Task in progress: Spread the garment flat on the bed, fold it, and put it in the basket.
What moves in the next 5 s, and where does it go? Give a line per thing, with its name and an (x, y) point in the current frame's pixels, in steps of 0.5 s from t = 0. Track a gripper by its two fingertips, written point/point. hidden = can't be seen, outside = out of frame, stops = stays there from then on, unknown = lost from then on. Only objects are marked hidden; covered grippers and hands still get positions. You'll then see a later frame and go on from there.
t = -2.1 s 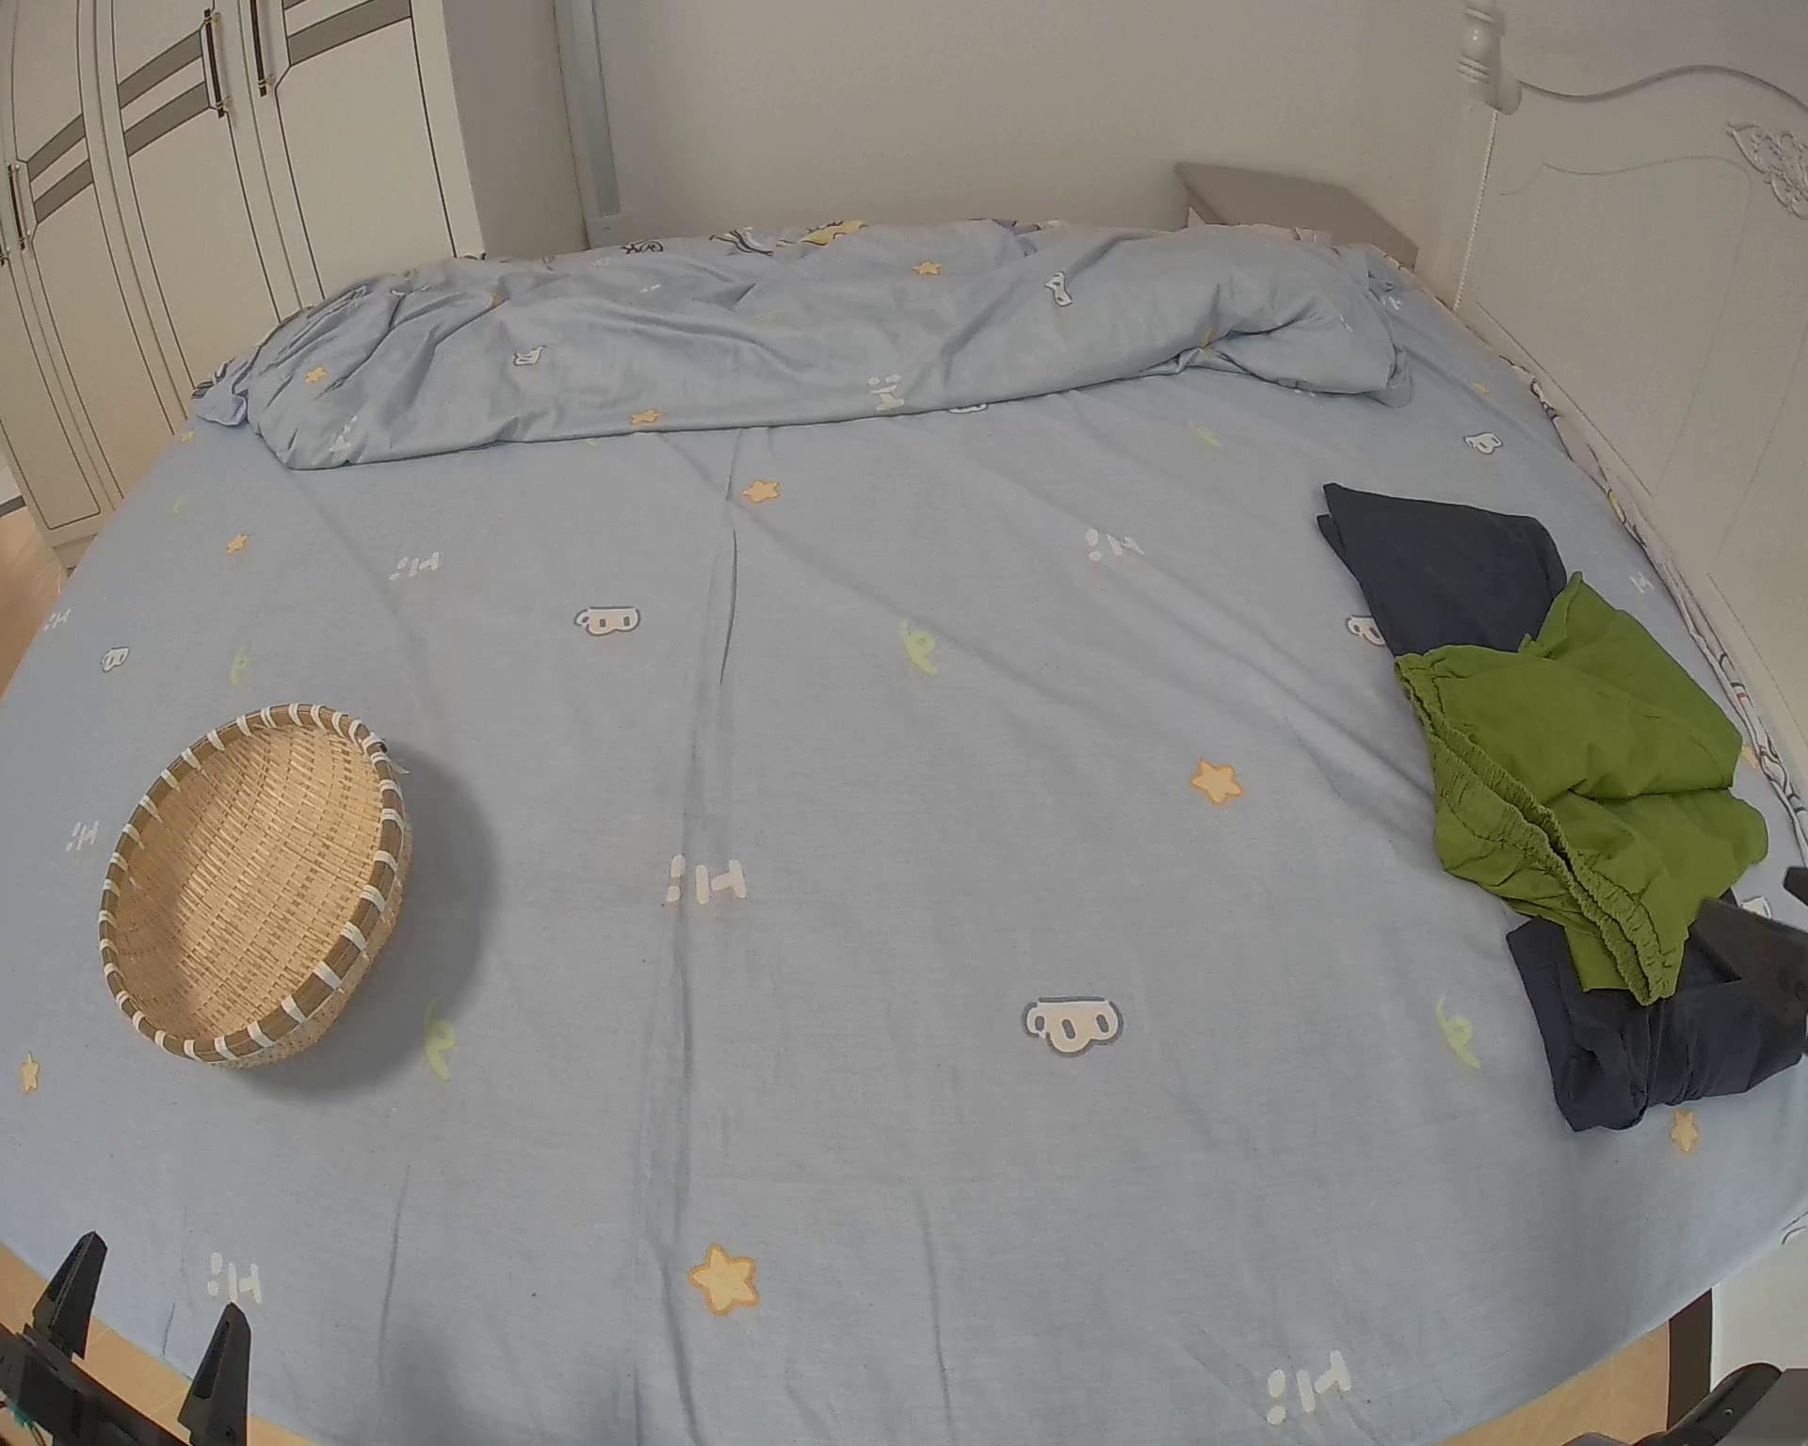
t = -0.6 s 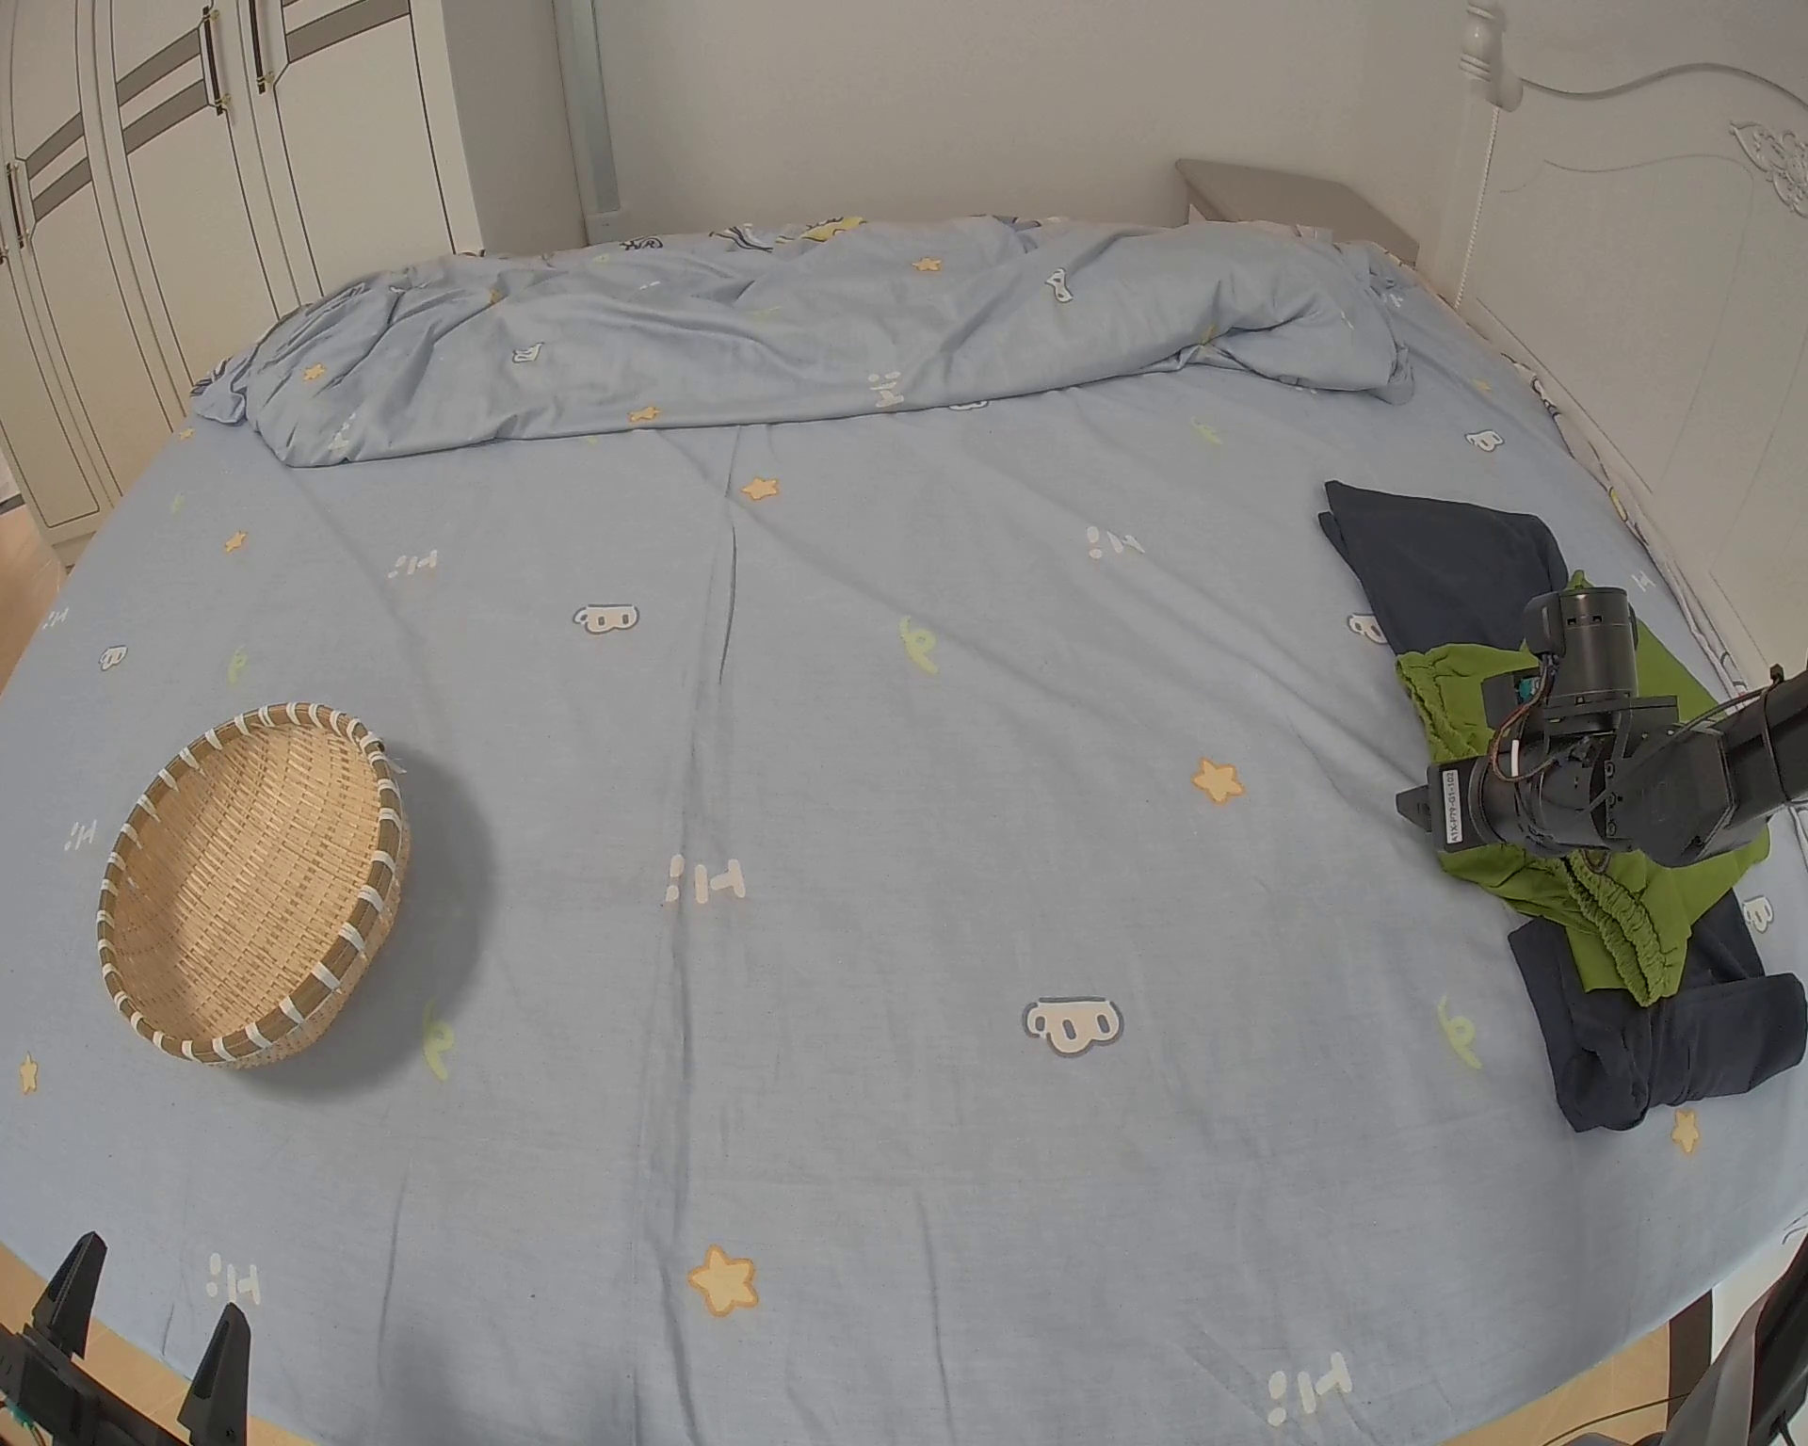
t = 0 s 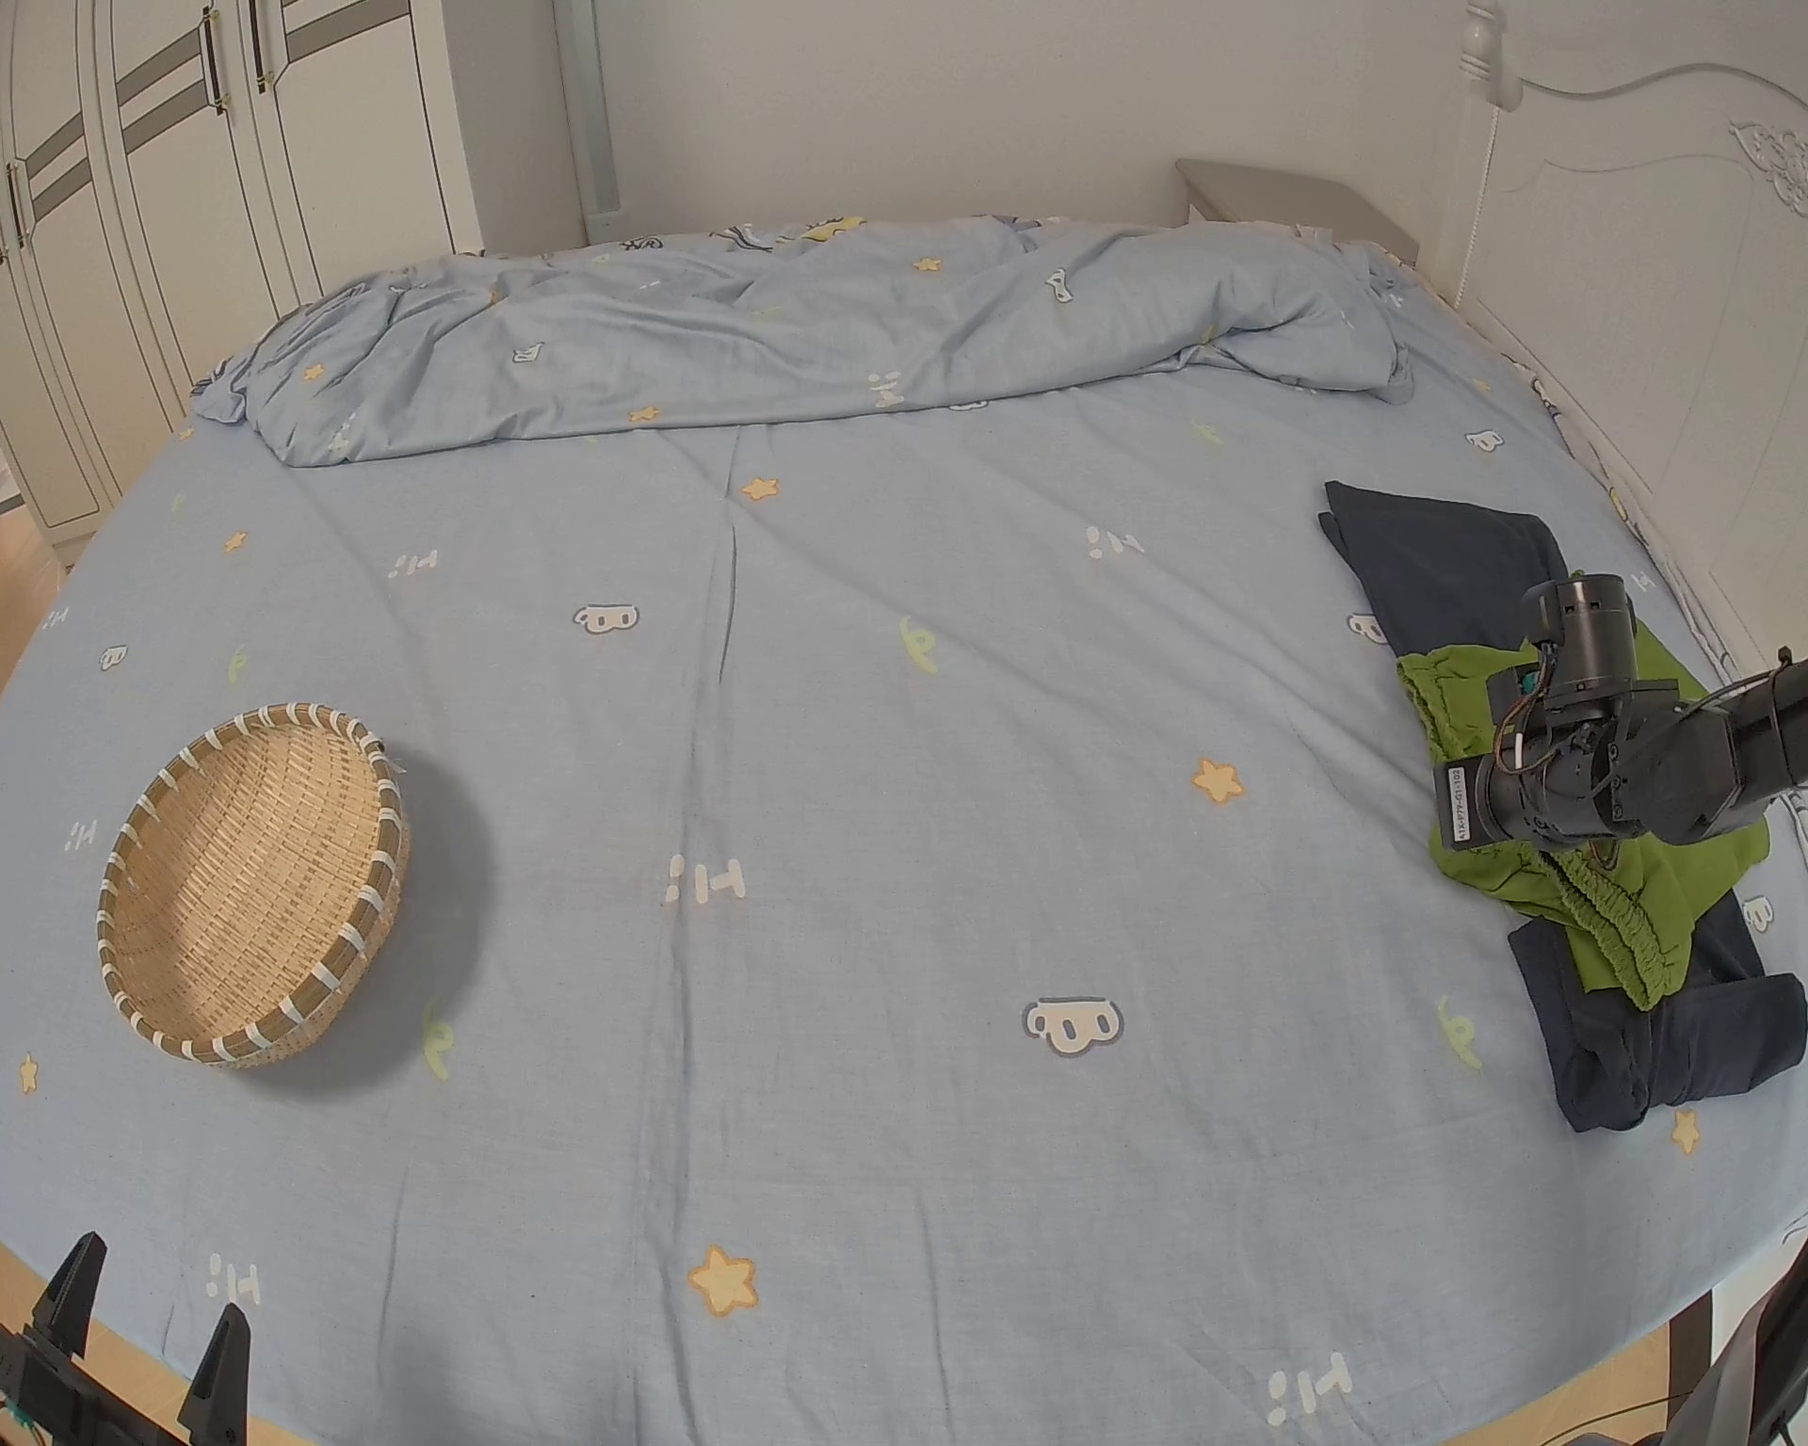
green shorts: (1588, 782) (1467, 801) (1186, 890) (1110, 938) (1034, 987) (989, 1017) stops
robot's left gripper: (98, 1229)/(230, 1299) (98, 1229)/(230, 1299) (98, 1229)/(230, 1299) (98, 1229)/(230, 1299) (98, 1229)/(230, 1300) (77, 1212)/(203, 1282) (34, 1062)/(99, 1131) (367, 1054)/(472, 1068) (557, 1134)/(668, 1160) (613, 1128)/(726, 1155) (652, 1196)/(769, 1244)
robot's right gripper: (1455, 797)/(1467, 795) (1332, 653)/(1346, 653) (948, 570)/(972, 576) (721, 659)/(748, 663) (594, 842)/(819, 820) (795, 846)/(985, 838) (1020, 823)/(1181, 834) (1183, 839)/(1290, 870) (1259, 884)/(1343, 911) stops

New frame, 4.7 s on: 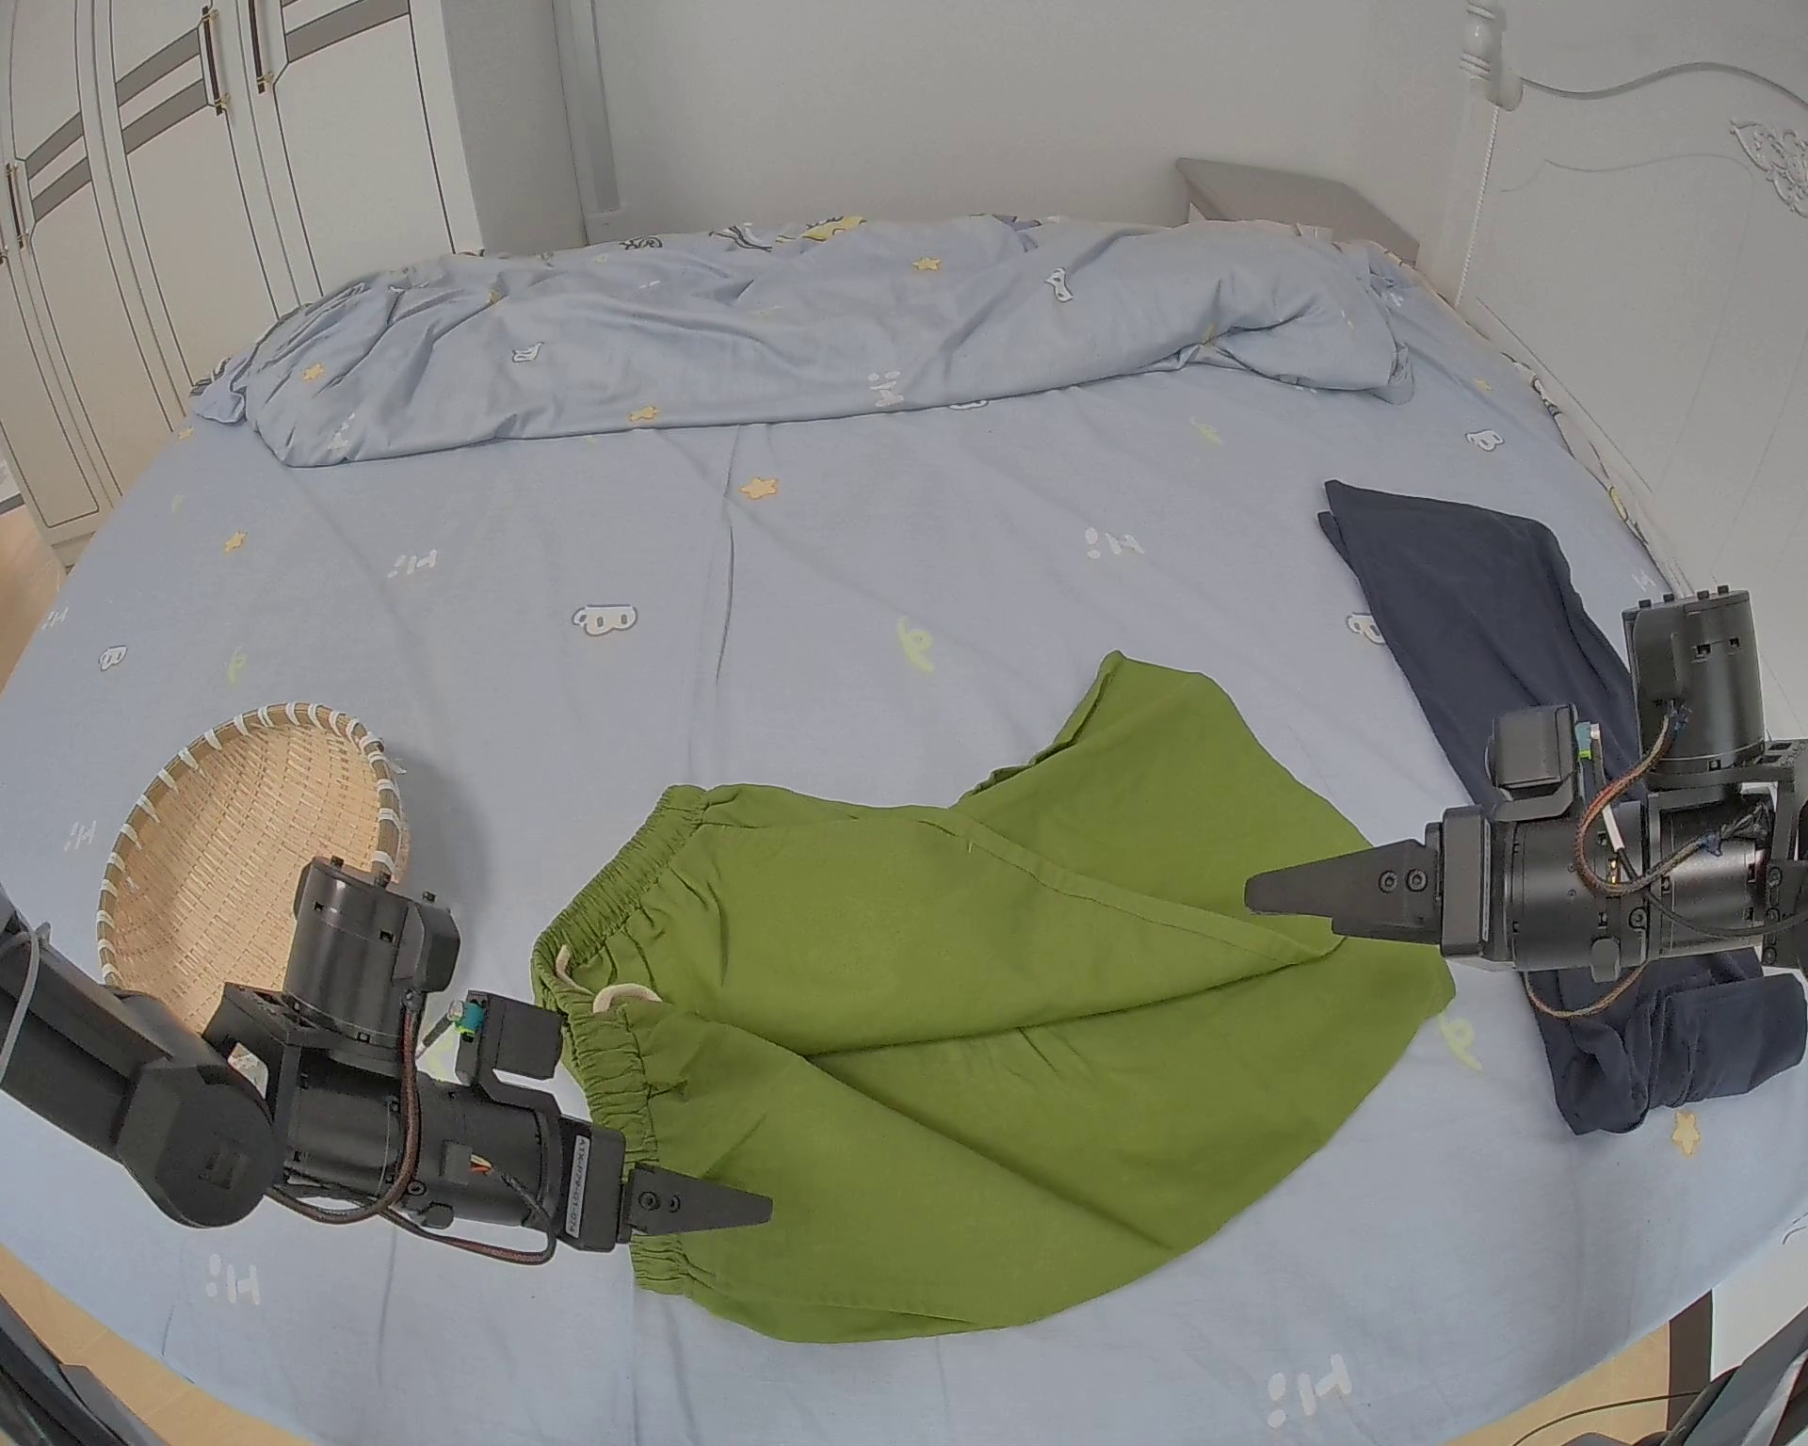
green shorts: (989, 1017) (989, 1020) (986, 1025) (966, 1020) (940, 1020) (917, 1022) (912, 1022) (919, 1030) (927, 1041) (935, 1051) (947, 1107)
robot's left gripper: (650, 1155)/(766, 1193) (631, 1208)/(746, 1255) (665, 1225)/(676, 1230) (559, 1232)/(568, 1233) (494, 1222)/(503, 1222) (445, 1194)/(453, 1194) (445, 1189)/(453, 1189) (445, 1186)/(453, 1186) (442, 1184)/(450, 1184) (424, 1176)/(433, 1177) (438, 1257)/(446, 1259)
robot's right gripper: (1253, 895)/(1338, 920) (1254, 892)/(1338, 918) (1254, 893)/(1338, 918) (1319, 915)/(1406, 952) (1369, 944)/(1454, 969) (1360, 992)/(1424, 1017) (1319, 1042)/(1381, 1064) (1313, 1071)/(1363, 1087) (1349, 1071)/(1353, 1073) (1420, 1125)/(1426, 1125) (1426, 1243)/(1432, 1242)

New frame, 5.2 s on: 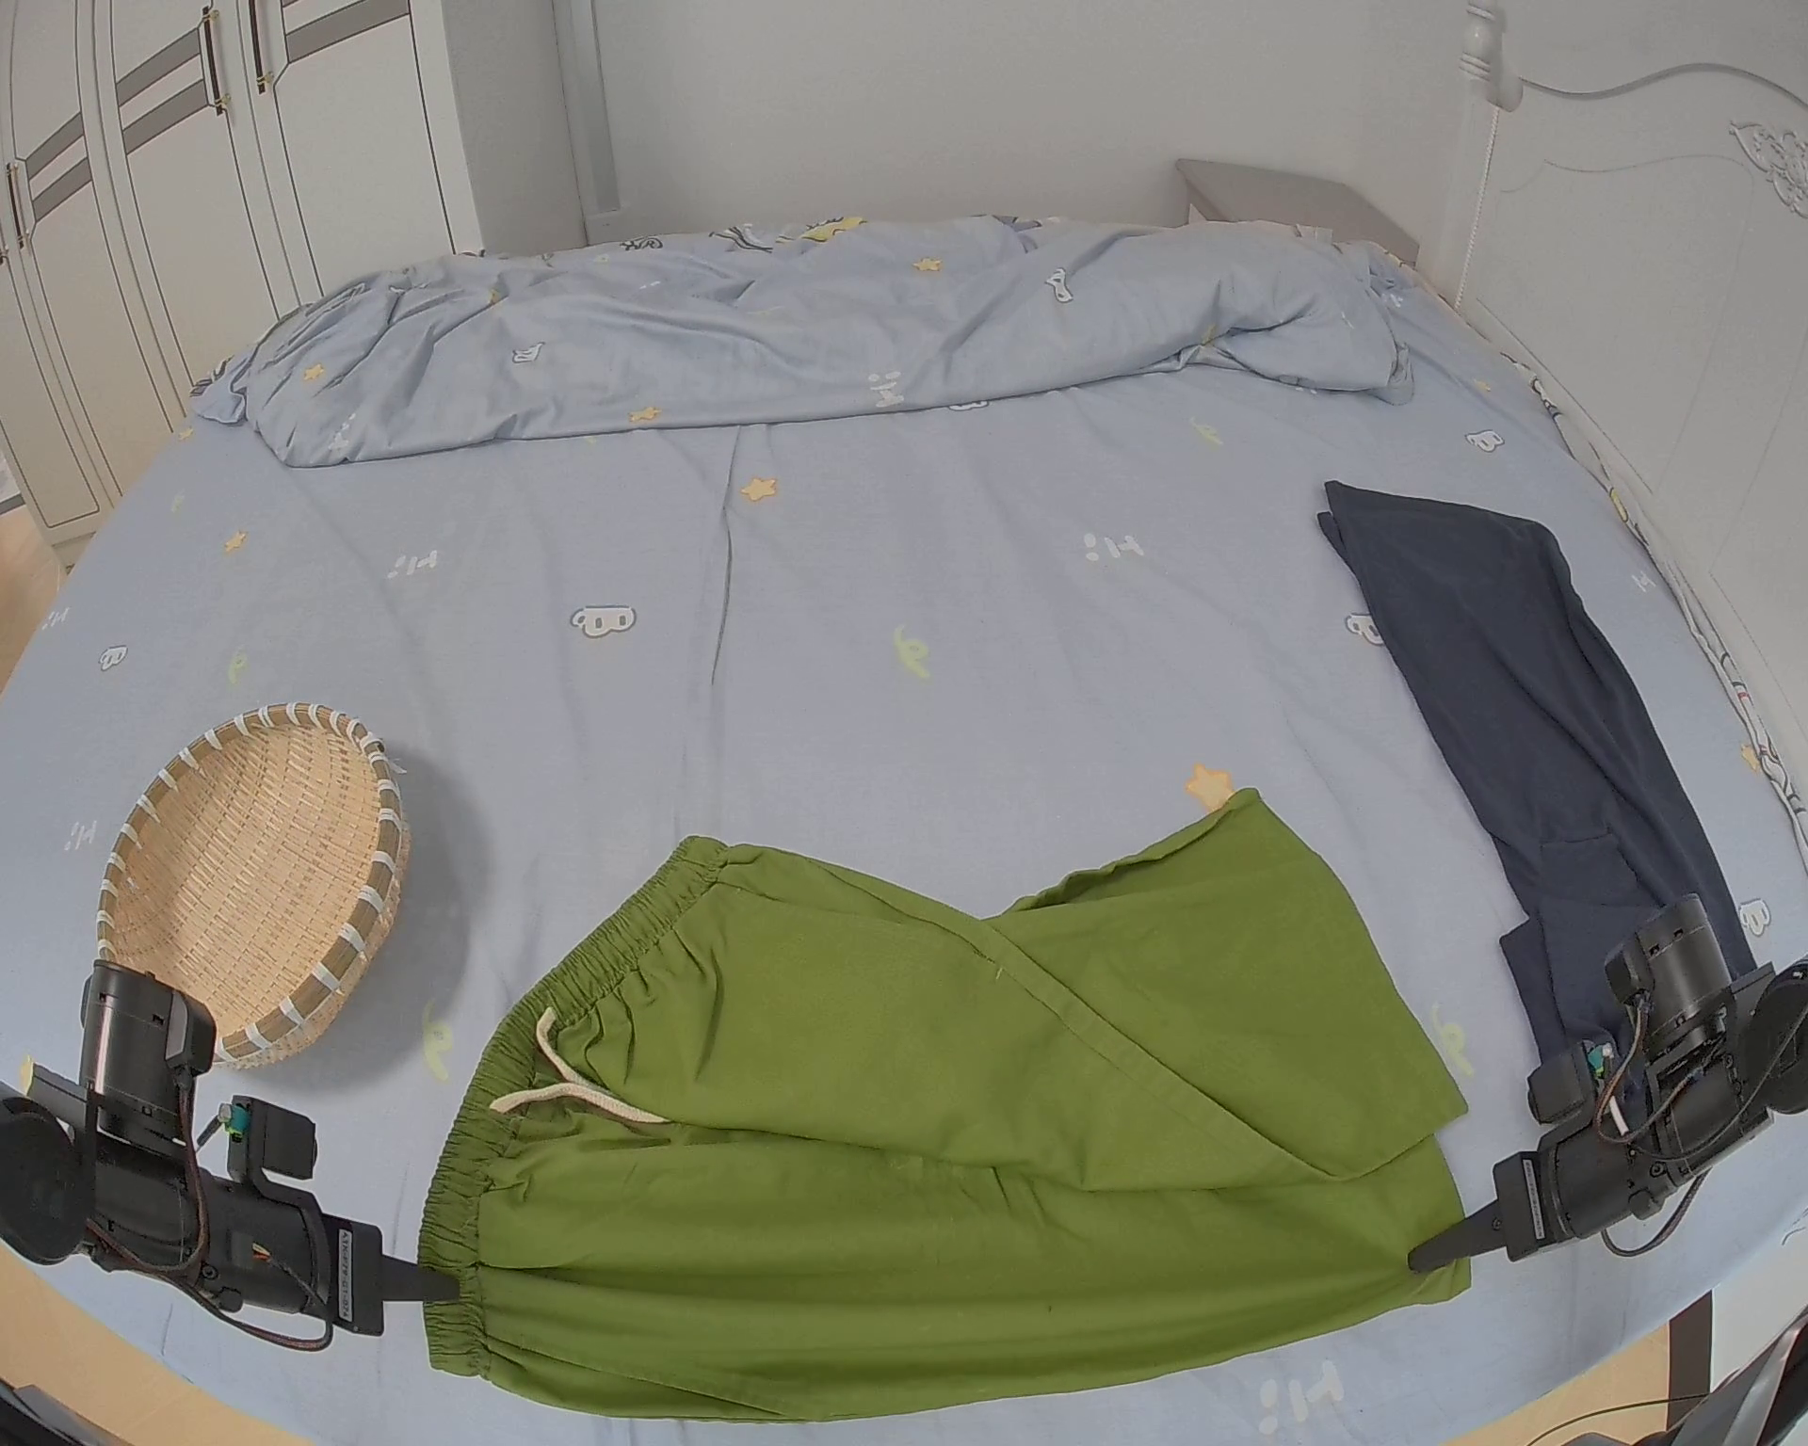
green shorts: (952, 1130) (946, 1133) (946, 1133) (946, 1133) (946, 1133) (946, 1133) (940, 1125) (925, 1109) stops
robot's left gripper: (441, 1271)/(450, 1273) (395, 1250)/(506, 1281) (336, 1023)/(442, 1025) (497, 828)/(610, 817) (611, 870)/(728, 856) (652, 903)/(765, 894) (685, 889)/(697, 888) (559, 822)/(571, 819) (523, 818)/(534, 815) (533, 831)/(545, 828) (536, 833)/(548, 830)
robot's right gripper: (1420, 1259)/(1426, 1258) (1377, 1276)/(1460, 1258) (1399, 1142)/(1478, 1125) (1365, 1034)/(1444, 1019) (1359, 1036)/(1438, 1023) (1360, 1035)/(1440, 1021) (1366, 1029)/(1445, 1017) (1421, 870)/(1495, 877) (1424, 914)/(1493, 930) (1382, 957)/(1440, 971) (1357, 958)/(1413, 968)

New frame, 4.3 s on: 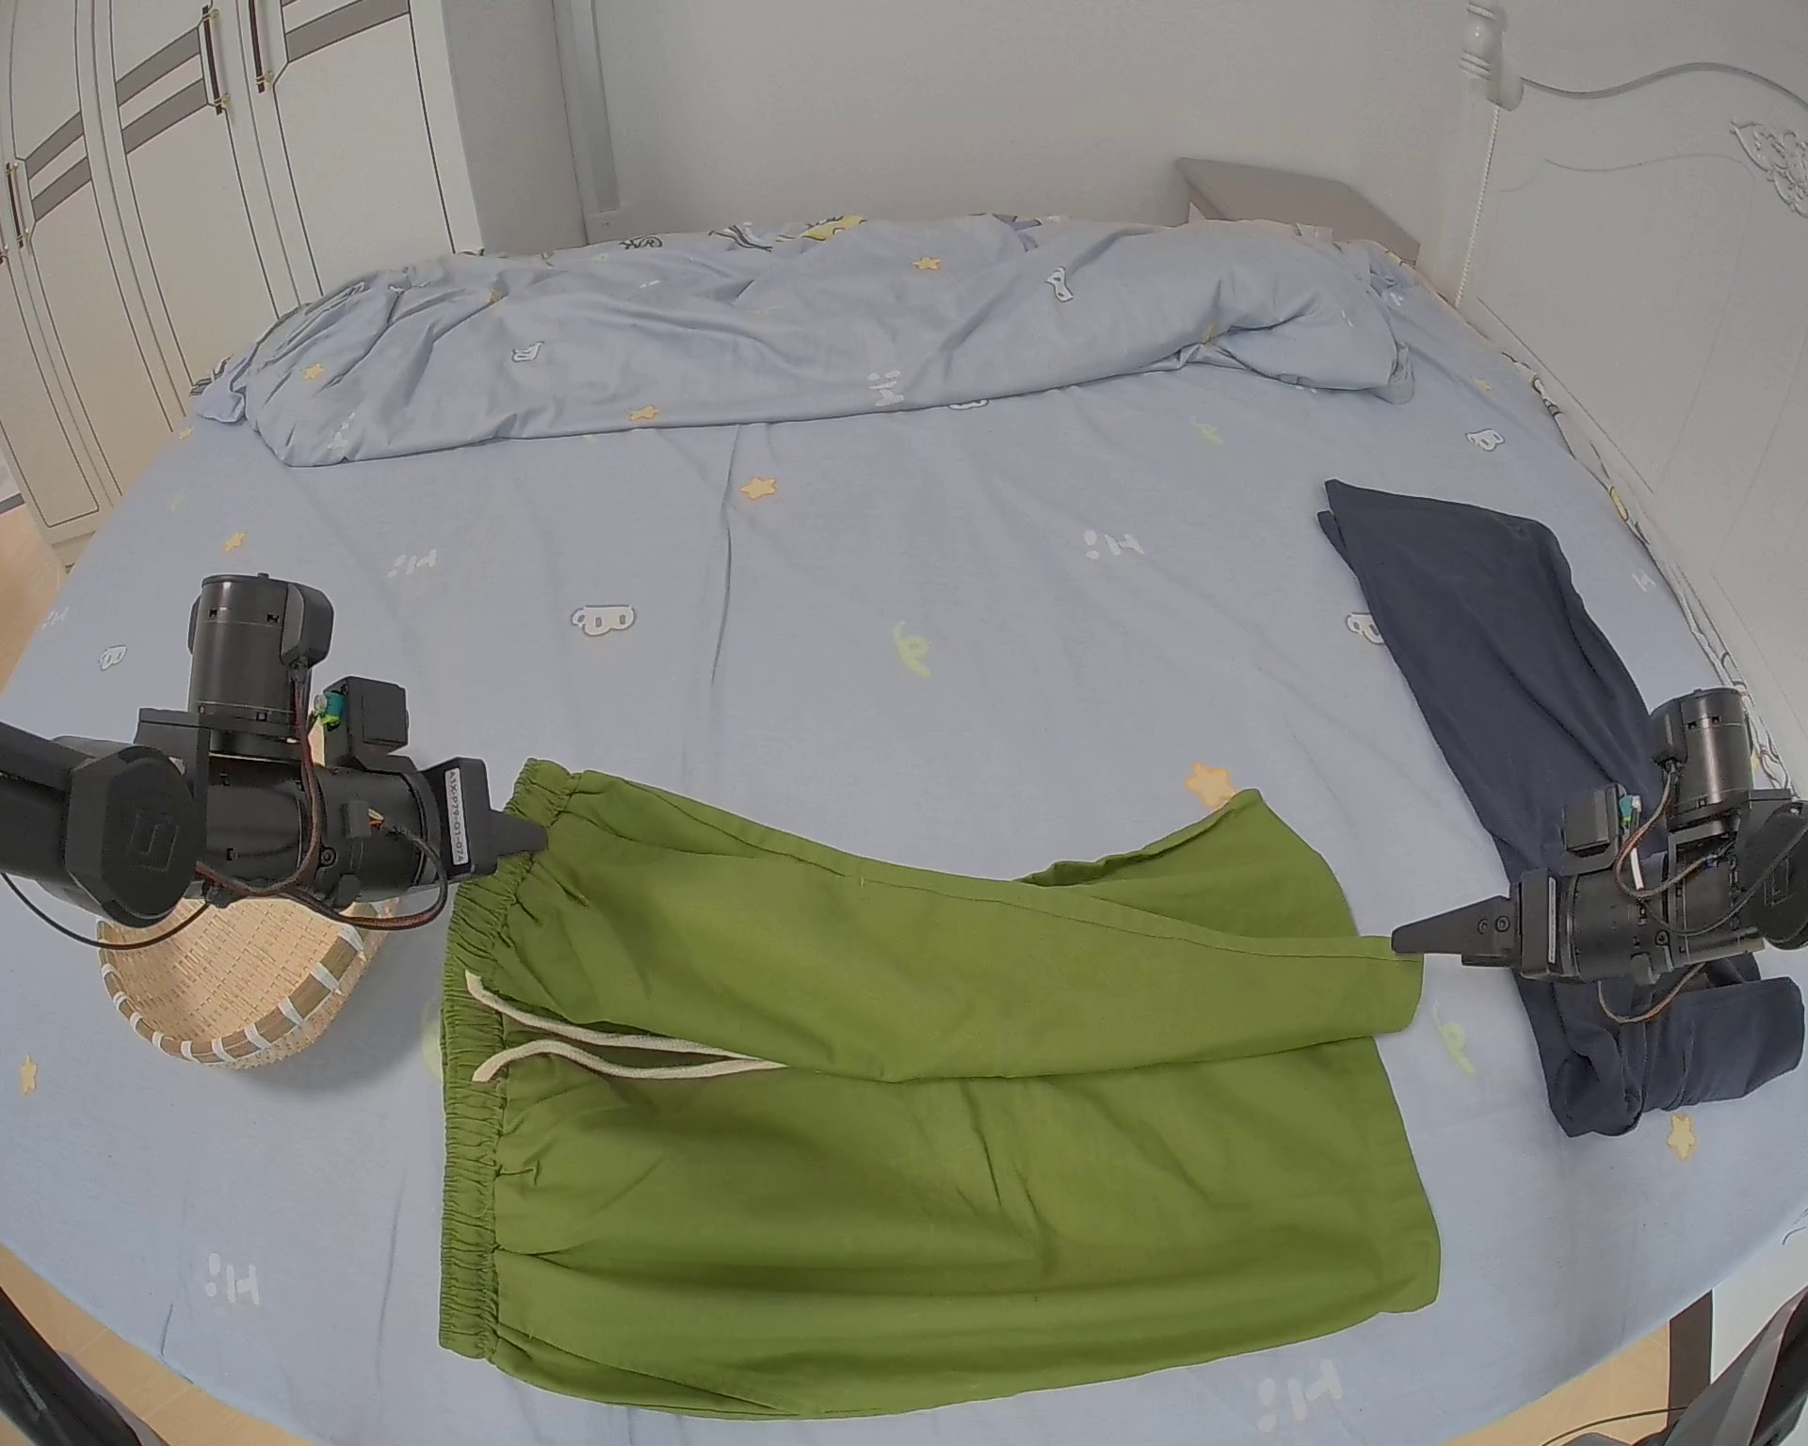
green shorts: (918, 1101) (919, 1102) (920, 1103) (922, 1102) (926, 1091) (930, 1080) (934, 1052) (934, 1017) stops
robot's left gripper: (531, 826)/(542, 824) (535, 833)/(546, 830) (536, 830)/(547, 827) (527, 848)/(539, 846) (498, 840)/(509, 836) (486, 824)/(498, 821) (488, 797)/(499, 793) (496, 768)/(506, 764) (479, 751)/(489, 747) (482, 744)/(492, 740) (461, 741)/(556, 707)
robot's right gripper: (1397, 944)/(1464, 957) (1361, 951)/(1419, 961) (1382, 965)/(1388, 966) (1422, 963)/(1426, 964) (1525, 898)/(1527, 899) (1561, 846)/(1562, 847) (1430, 731)/(1434, 733) (1314, 589)/(1321, 589) (1258, 562)/(1266, 562) (1227, 627)/(1234, 626) (1175, 631)/(1276, 627)

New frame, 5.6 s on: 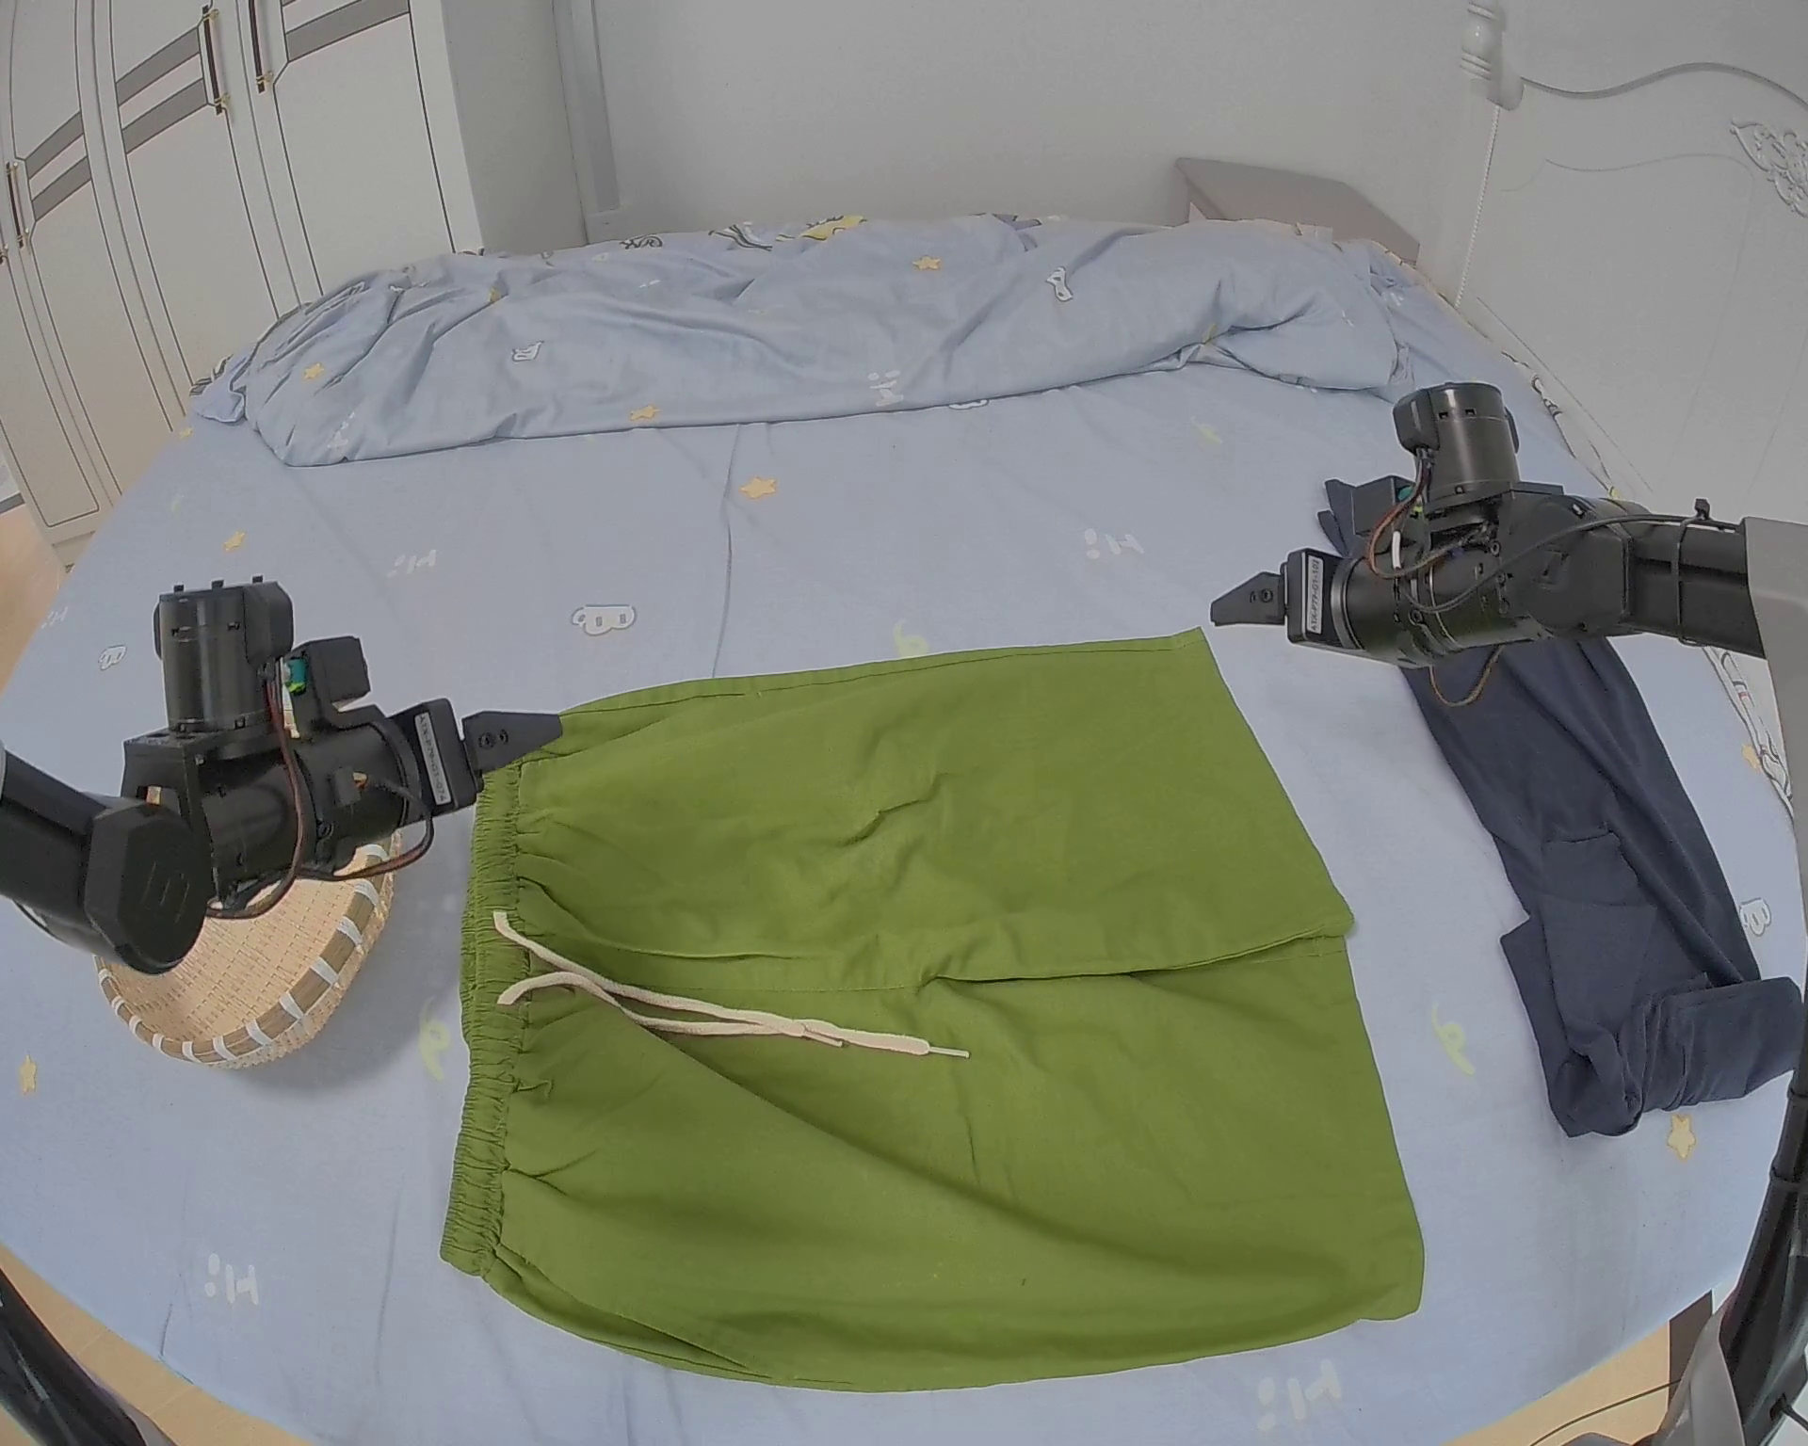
robot's left gripper: (442, 751)/(553, 717) (435, 956)/(545, 936) (447, 1264)/(552, 1263) (457, 1234)/(551, 1220) (469, 1215)/(557, 1198) (472, 1222)/(557, 1204) (487, 1247)/(495, 1245) (453, 1250)/(461, 1250) stops
robot's right gripper: (1220, 618)/(1330, 640) (1279, 813)/(1383, 837) (1323, 942)/(1416, 953) (1325, 948)/(1418, 956) (1324, 957)/(1417, 964) (1325, 958)/(1418, 965) (1330, 968)/(1424, 974) (1361, 1111)/(1434, 1115) (1353, 1277)/(1416, 1260) (1335, 1324)/(1395, 1306) (1326, 1309)/(1381, 1296)

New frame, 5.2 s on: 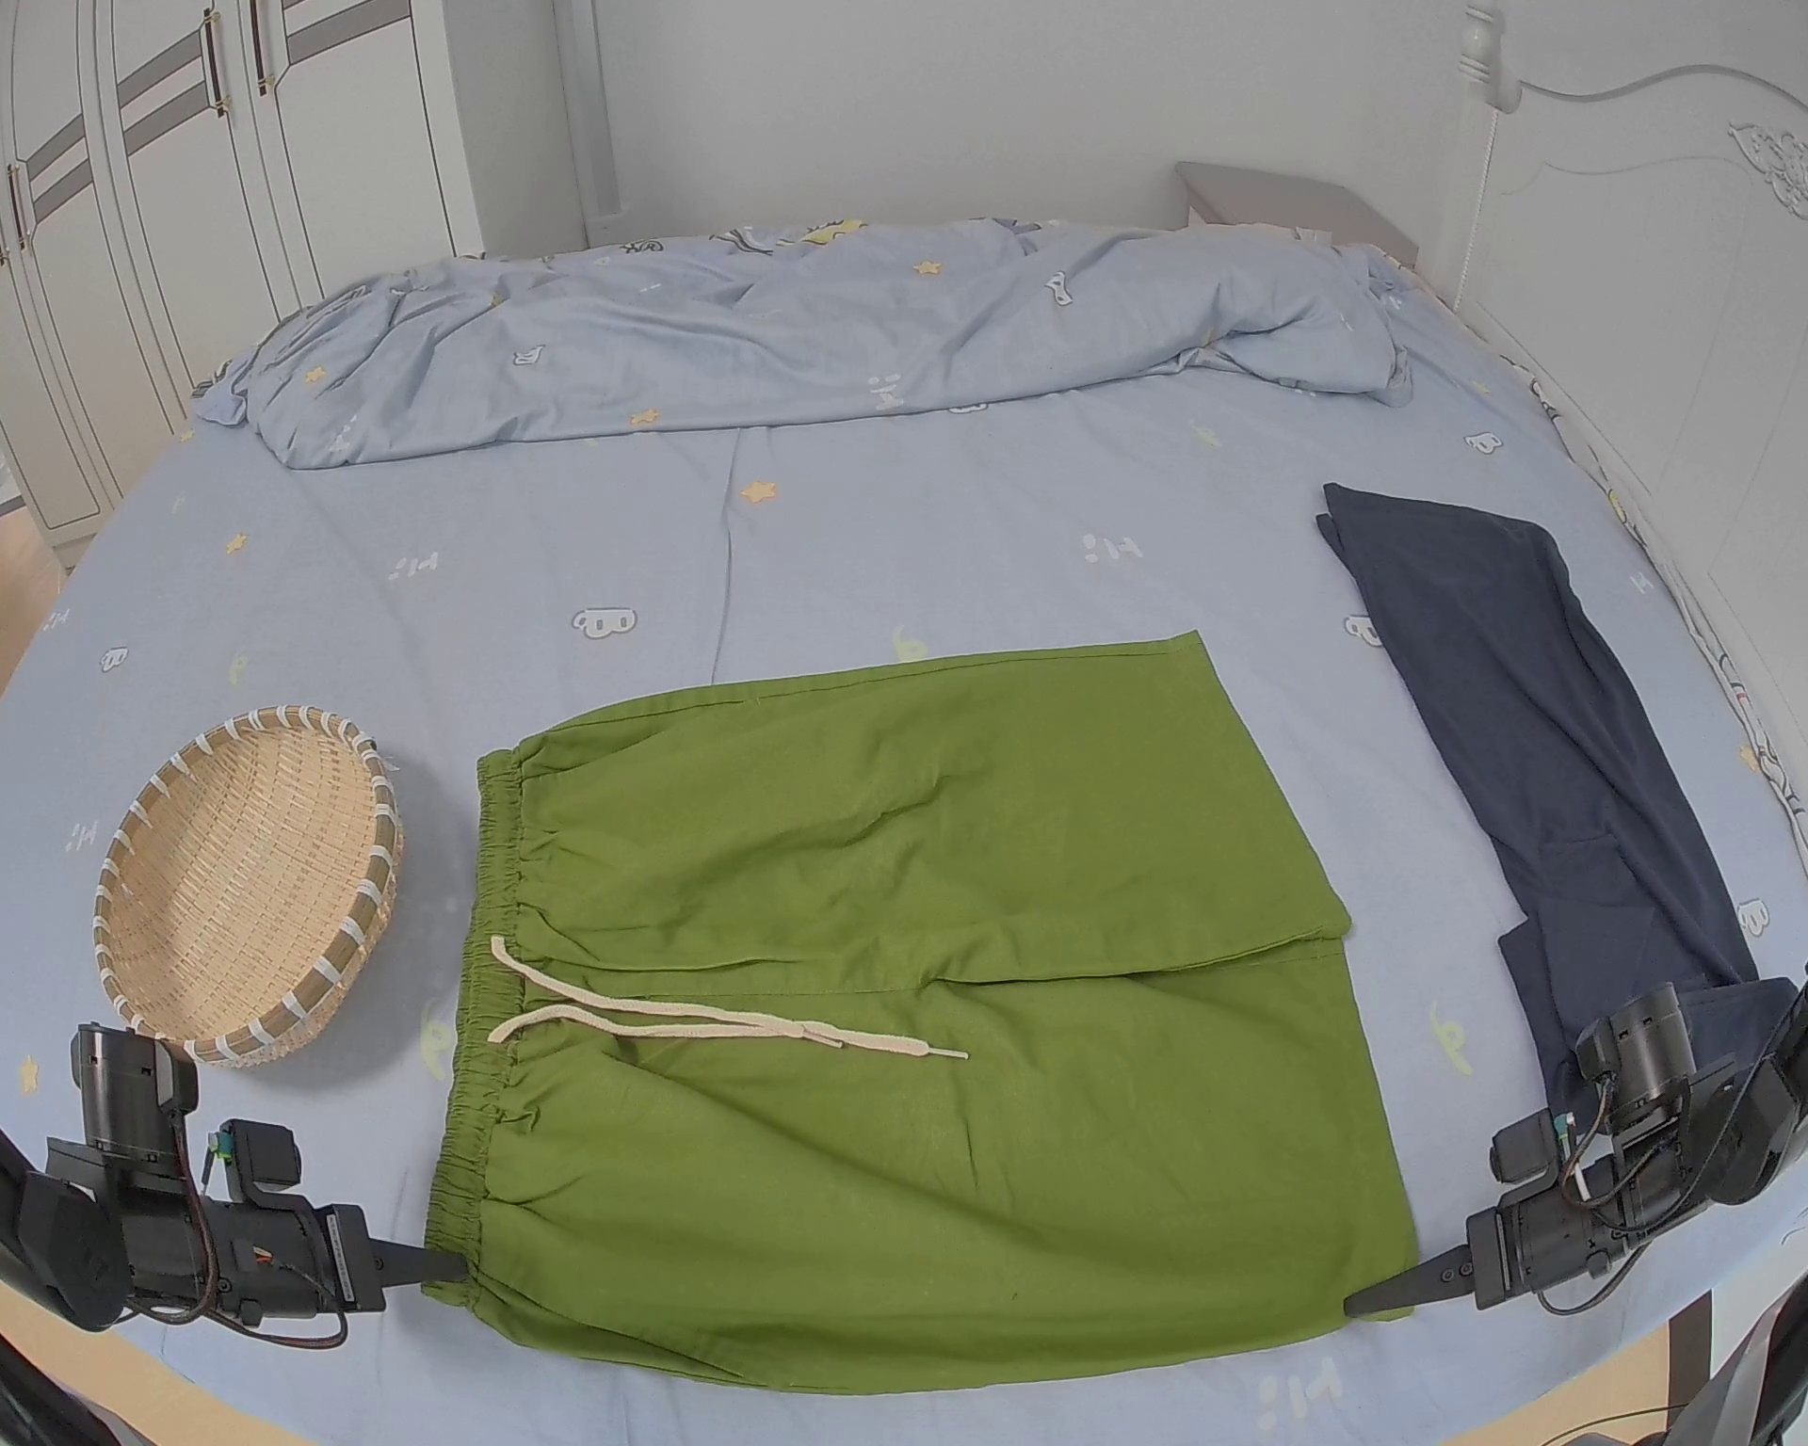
green shorts: (918, 1020) (915, 979) (912, 939) (909, 903) (904, 885) (899, 868) (902, 867) (905, 870) (913, 875) (910, 846) (910, 822)
robot's left gripper: (451, 1252)/(459, 1251) (450, 1250)/(457, 1249) (435, 1183)/(443, 1182) (382, 914)/(390, 908) (418, 802)/(426, 795) (437, 821)/(444, 814) (438, 820)/(446, 813) (425, 814)/(433, 807) (425, 815)/(433, 808) (410, 805)/(417, 798) (400, 777)/(408, 769)
robot's right gripper: (1352, 1306)/(1373, 1302) (1390, 1290)/(1395, 1289) (1437, 1219)/(1441, 1218) (1501, 865)/(1505, 867) (1376, 644)/(1385, 649) (1330, 861)/(1339, 863) (1355, 903)/(1364, 904) (1352, 979)/(1361, 980) (1367, 981)/(1374, 982) (1314, 653)/(1324, 657) (1263, 565)/(1273, 568)

